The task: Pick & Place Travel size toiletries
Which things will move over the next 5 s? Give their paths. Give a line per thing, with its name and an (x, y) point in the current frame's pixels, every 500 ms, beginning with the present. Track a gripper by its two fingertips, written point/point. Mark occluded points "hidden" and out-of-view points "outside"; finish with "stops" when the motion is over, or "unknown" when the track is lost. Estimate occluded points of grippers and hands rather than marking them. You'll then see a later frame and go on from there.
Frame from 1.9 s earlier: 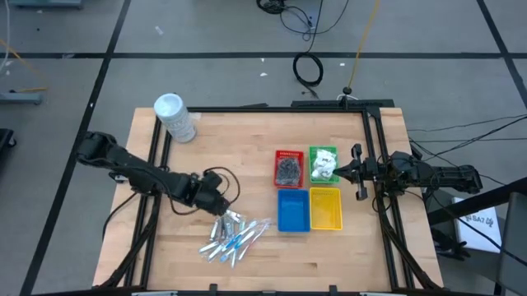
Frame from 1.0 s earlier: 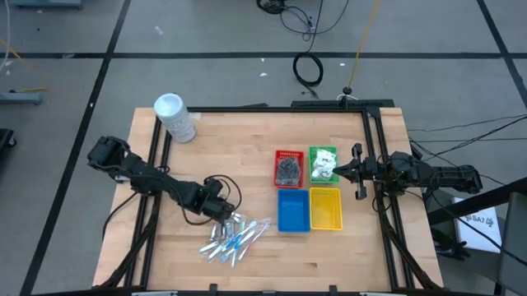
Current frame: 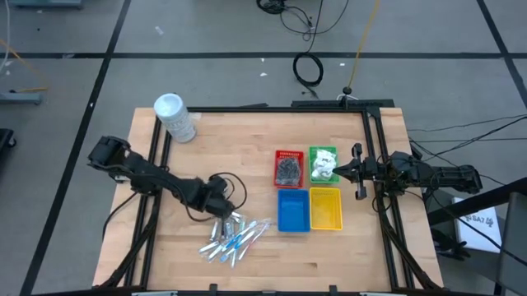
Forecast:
silver nail clipper: (226, 216) (265, 186) (294, 173) (309, 176) (307, 179) (308, 175) (308, 172) (308, 173) (311, 182) (321, 204) (321, 211)
robot's left gripper: (221, 195)/(222, 196) (261, 175)/(262, 176) (294, 175)/(294, 176) (307, 178)/(307, 179) (305, 178)/(305, 179) (305, 176)/(305, 177) (305, 174)/(305, 175) (305, 174)/(305, 175) (305, 173)/(305, 177) (282, 174)/(282, 180) (269, 168)/(270, 173)
robot's right gripper: (333, 170)/(333, 170) (331, 170)/(331, 170) (323, 170)/(323, 160) (307, 172)/(307, 158) (307, 180)/(307, 167) (314, 186)/(310, 171) (306, 184)/(304, 168) (304, 178)/(303, 167) (304, 175)/(304, 172) (320, 206)/(318, 204) (324, 213)/(323, 207)

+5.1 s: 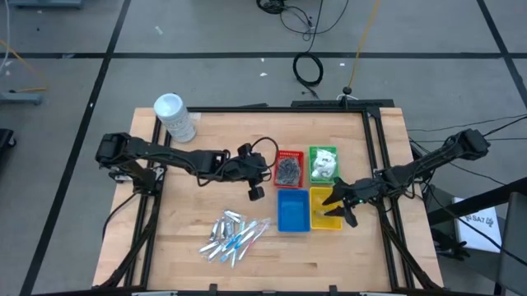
silver nail clipper: (320, 212) (324, 223) stops
silver nail clipper: (234, 216) (234, 216) (234, 216) (234, 216) (234, 216) (238, 217) (245, 215) (249, 196) (267, 183) (294, 181) (300, 182)
robot's left gripper: (269, 168)/(270, 173) (248, 180)/(250, 185) (231, 207)/(233, 212) (231, 207)/(232, 211) (234, 199)/(237, 210) (235, 205)/(233, 218) (234, 207)/(234, 213) (233, 198)/(234, 200) (267, 181)/(268, 183) (292, 180)/(292, 182) (299, 183)/(298, 185)
robot's right gripper: (324, 214)/(323, 205) (321, 216)/(316, 202) (322, 211)/(316, 196) (321, 211)/(315, 196) (321, 211)/(315, 196) (321, 211)/(315, 196) (320, 211)/(315, 196) (319, 207)/(314, 192) (310, 190)/(310, 175) (303, 186)/(303, 170) (296, 193)/(294, 177)

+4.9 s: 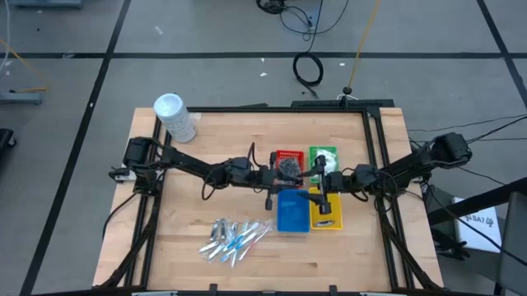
silver nail clipper: (300, 182) (300, 182) (300, 183) (307, 191) (321, 206) stops
robot's left gripper: (299, 183)/(299, 185) (299, 183)/(298, 186) (299, 184)/(298, 190) (297, 187)/(297, 192) (280, 177)/(280, 182) (279, 177)/(280, 182) (278, 177)/(278, 183) (250, 196)/(251, 200) (221, 227)/(225, 230) (216, 223)/(220, 225) (213, 228)/(217, 230)
robot's right gripper: (296, 193)/(295, 177) (295, 188)/(295, 181) (296, 185)/(296, 181) (302, 185)/(302, 181) (319, 214)/(318, 210) (323, 212)/(322, 206) (319, 211)/(317, 199) (323, 205)/(319, 190) (319, 200)/(317, 186) stops

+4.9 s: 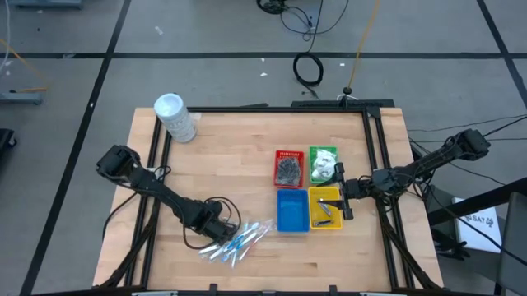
silver nail clipper: hidden hidden hidden (258, 174) (289, 168) (296, 173) (296, 175) (296, 176) (308, 191) (318, 207) (321, 209)
robot's left gripper: (212, 229)/(217, 231) (217, 224)/(221, 226) (217, 217)/(218, 218) (259, 174)/(259, 174) (295, 169)/(295, 170) (298, 175)/(298, 175) (298, 176)/(298, 177) (297, 168)/(298, 176) (260, 145)/(267, 165) (239, 145)/(250, 160) (241, 149)/(251, 163)
robot's right gripper: (318, 201)/(316, 187) (318, 201)/(315, 188) (317, 200)/(315, 187) (315, 189)/(314, 176) (305, 185)/(305, 170) (290, 182)/(291, 167) (288, 180)/(288, 174) (288, 178)/(288, 176) (301, 190)/(301, 188) (322, 218)/(322, 216) (323, 214)/(323, 212)

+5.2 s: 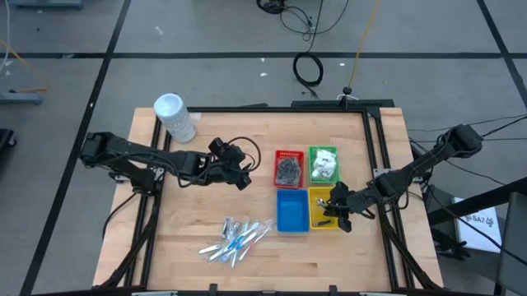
silver nail clipper: (226, 228) (226, 228) (226, 228) (226, 228) hidden hidden hidden hidden hidden (230, 213) (267, 183)
robot's left gripper: (241, 149)/(251, 163) (241, 149)/(251, 163) (246, 168)/(253, 182) (222, 199)/(231, 211) (218, 215)/(228, 225) (207, 217)/(221, 220) (200, 234)/(215, 232) (202, 230)/(217, 229) (209, 228)/(215, 228) (215, 206)/(216, 206) (261, 175)/(262, 177)
robot's right gripper: (324, 214)/(324, 211) (323, 215)/(324, 209) (317, 219)/(314, 210) (315, 204)/(313, 193) (312, 201)/(310, 190) (312, 202)/(310, 191) (312, 202)/(310, 192) (312, 202)/(310, 192) (312, 202)/(310, 192) (312, 202)/(310, 191) (308, 186)/(308, 176)

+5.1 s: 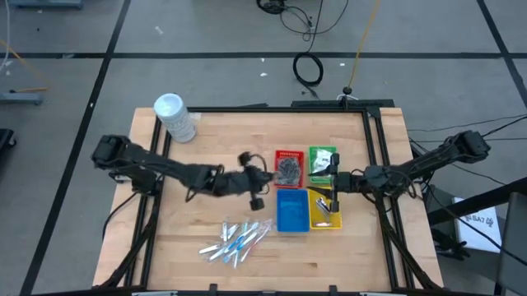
silver nail clipper: (276, 175) (295, 180) (295, 180) (295, 180) (294, 179) (298, 181) (320, 210) (324, 216) (323, 215) (321, 214) (319, 213)
robot's left gripper: (272, 176)/(273, 178) (296, 182)/(295, 184) (296, 181)/(295, 183) (295, 182)/(295, 184) (296, 176)/(295, 182) (278, 163)/(279, 183) (254, 152)/(258, 175) (249, 156)/(253, 178) (246, 156)/(251, 176) (246, 156)/(251, 175) (247, 164)/(250, 182)
robot's right gripper: (307, 186)/(307, 176) (303, 187)/(303, 175) (294, 189)/(293, 172) (291, 185)/(291, 176) (290, 179)/(290, 177) (296, 179)/(296, 176) (321, 216)/(320, 214) (324, 217)/(323, 215) (324, 204)/(324, 202) (322, 210)/(322, 199) (323, 210)/(321, 196)

